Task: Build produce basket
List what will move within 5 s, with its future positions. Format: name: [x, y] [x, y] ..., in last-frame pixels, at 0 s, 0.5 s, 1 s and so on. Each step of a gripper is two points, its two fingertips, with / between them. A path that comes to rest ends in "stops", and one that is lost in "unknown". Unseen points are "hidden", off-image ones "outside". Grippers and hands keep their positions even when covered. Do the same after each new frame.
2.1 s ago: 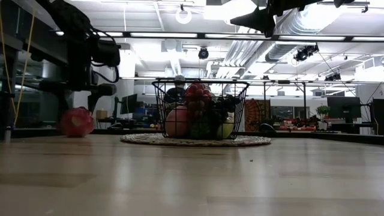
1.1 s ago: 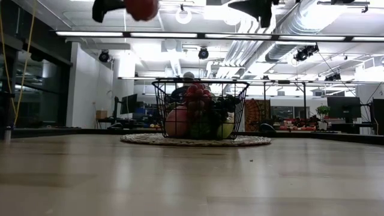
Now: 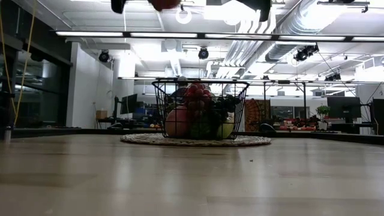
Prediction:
red dragon fruit: [164, 0] [181, 58] [184, 94] stops
robot's left gripper: outside [174, 55]/[183, 50] [180, 87]/[190, 84] [177, 77]/[190, 73] [172, 26]/[183, 12] outside outside outside outside [108, 0]/[108, 0] [99, 23]/[99, 23]
robot's right gripper: outside outside outside outside outside outside/[227, 2] outside/[227, 1] outside/[228, 3] outside/[228, 6] outside/[229, 14] outside/[229, 15]

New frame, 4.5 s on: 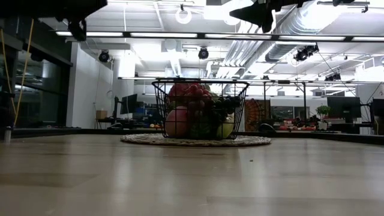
robot's left gripper: [108, 0]/[108, 0] [99, 23]/[99, 23] [95, 40]/[95, 40] [94, 37]/[94, 37] [94, 37]/[94, 37] [94, 37]/[94, 37] [94, 37]/[94, 37] [94, 38]/[94, 38] [93, 44]/[93, 44] stops
robot's right gripper: outside/[229, 14] outside/[229, 15] outside/[229, 19] outside/[230, 19] [243, 26]/[244, 32] [281, 32]/[281, 33] [291, 43]/[291, 43] [296, 57]/[296, 57] stops

